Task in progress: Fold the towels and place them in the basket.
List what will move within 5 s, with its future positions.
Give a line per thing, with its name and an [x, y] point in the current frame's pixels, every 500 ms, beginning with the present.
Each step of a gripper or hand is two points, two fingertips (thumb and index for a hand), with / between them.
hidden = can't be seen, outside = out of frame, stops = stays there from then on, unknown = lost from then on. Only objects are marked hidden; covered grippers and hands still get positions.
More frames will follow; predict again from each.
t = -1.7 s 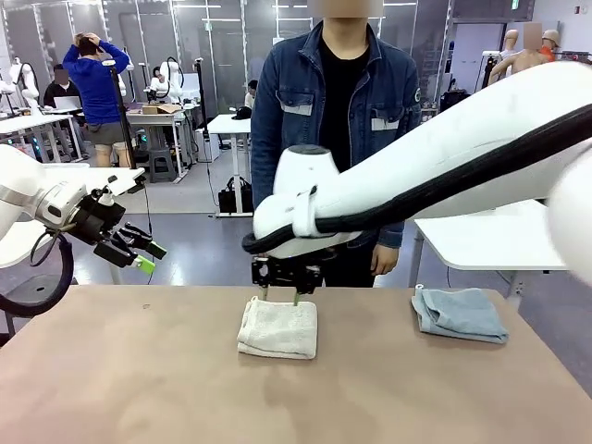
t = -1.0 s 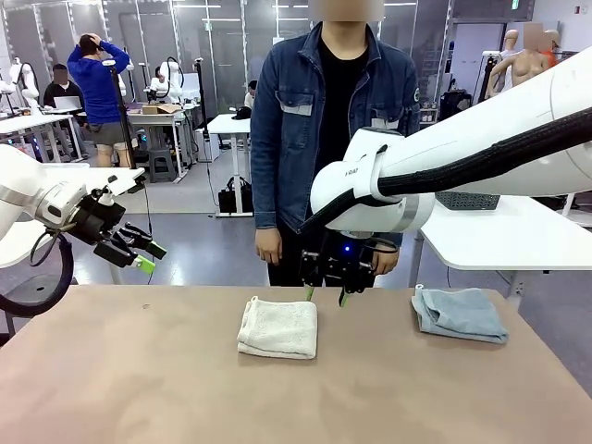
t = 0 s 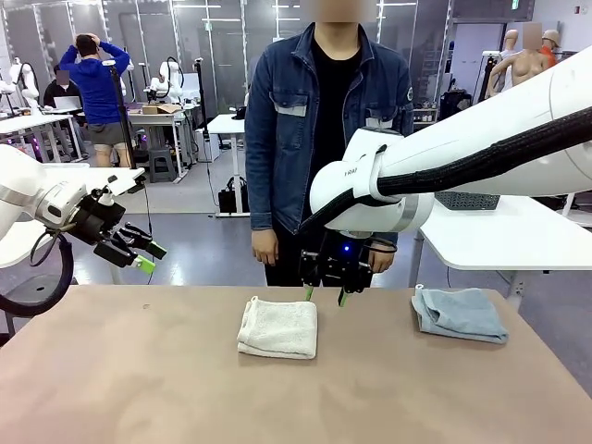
white towel: [278, 328] [278, 328] [278, 328] [278, 328] [278, 328] [278, 328] [278, 328] [278, 328] [278, 328] [279, 328] [300, 322]
robot's right gripper: [338, 304]/[308, 297] [335, 301]/[306, 293] [325, 318]/[297, 307] [326, 325]/[299, 315] [323, 327]/[297, 318] [322, 327]/[298, 320] [316, 329]/[302, 324] [310, 327]/[308, 327] [310, 326]/[308, 325] [310, 326]/[308, 325] [322, 309]/[321, 309]

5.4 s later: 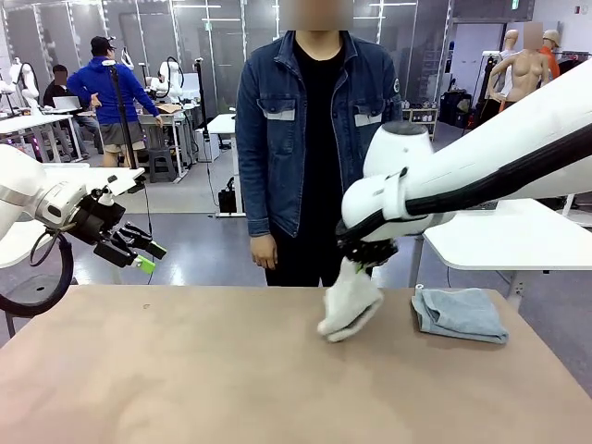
white towel: [351, 302] [397, 278] [413, 277] [426, 277] [427, 277] [432, 279] [444, 283] [455, 288] [460, 294] [462, 299] [462, 301]
hand on the left: [277, 263]/[273, 269] [265, 266]/[262, 273] [254, 270]/[251, 277] [246, 273]/[243, 280] [248, 272]/[245, 279] [257, 271]/[254, 279] [277, 272]/[273, 279] [296, 273]/[292, 280] [302, 271]/[298, 278] [298, 270]/[295, 277] [289, 269]/[285, 276]
hand on the right: outside [358, 259]/[361, 265] [348, 258]/[352, 264] [341, 258]/[345, 264] [345, 259]/[348, 265] [354, 262]/[358, 268] [372, 267]/[375, 273] [390, 272]/[392, 278] [395, 275]/[397, 281] [392, 277]/[395, 283] [385, 277]/[387, 283]
robot's right gripper: [360, 271]/[358, 271] [401, 243]/[400, 243] [423, 237]/[421, 237] [430, 245]/[428, 244] [429, 245]/[428, 245] [432, 249]/[430, 249] [456, 260]/[455, 260] [478, 270]/[477, 270] [492, 285]/[485, 284] [506, 284]/[479, 280] [533, 233]/[497, 230]

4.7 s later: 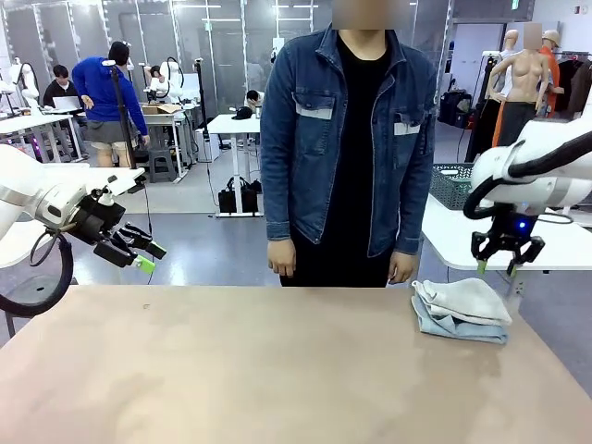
white towel: [462, 301] [462, 301] [462, 301] [462, 301] [462, 301] [462, 301] [462, 301] [462, 301] [447, 277] [464, 204] [475, 160]
light blue towel: [460, 315] [460, 315] [460, 315] [460, 315] [460, 315] [460, 315] [460, 315] [460, 315] [455, 296] [472, 215] [474, 165]
hand on the left: [294, 269]/[290, 277] [285, 269]/[281, 275] [282, 269]/[278, 276] [286, 271]/[282, 277] [295, 273]/[291, 280] [301, 273]/[297, 280] [305, 271]/[302, 278] [307, 268]/[302, 276] [292, 266]/[288, 273] [320, 273]/[313, 279] [379, 260]/[370, 268]
hand on the right: [389, 277]/[391, 283] [382, 277]/[385, 283] [379, 278]/[382, 284] [383, 280]/[386, 286] [391, 282]/[393, 287] [407, 272]/[411, 278] [429, 256]/[435, 262] [489, 295]/[511, 310] [459, 263]/[481, 266] [459, 192]/[475, 186] [453, 158]/[472, 151]
robot's right gripper: [510, 277]/[480, 273] [562, 185]/[522, 182] [583, 125]/[542, 119] [588, 137]/[549, 131] stops

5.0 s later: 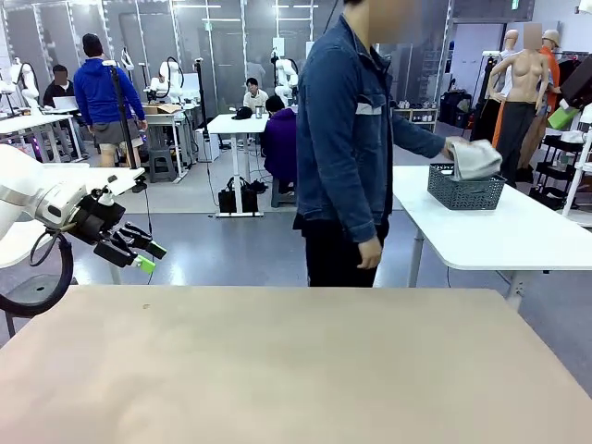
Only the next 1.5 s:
white towel: [475, 160] [467, 179] stops
hand on the left: [379, 260]/[370, 268] [380, 254]/[369, 263] [397, 256]/[385, 265] [388, 276]/[377, 285]
hand on the right: [453, 158]/[472, 151] [454, 173]/[464, 170] [429, 145]/[437, 151] outside

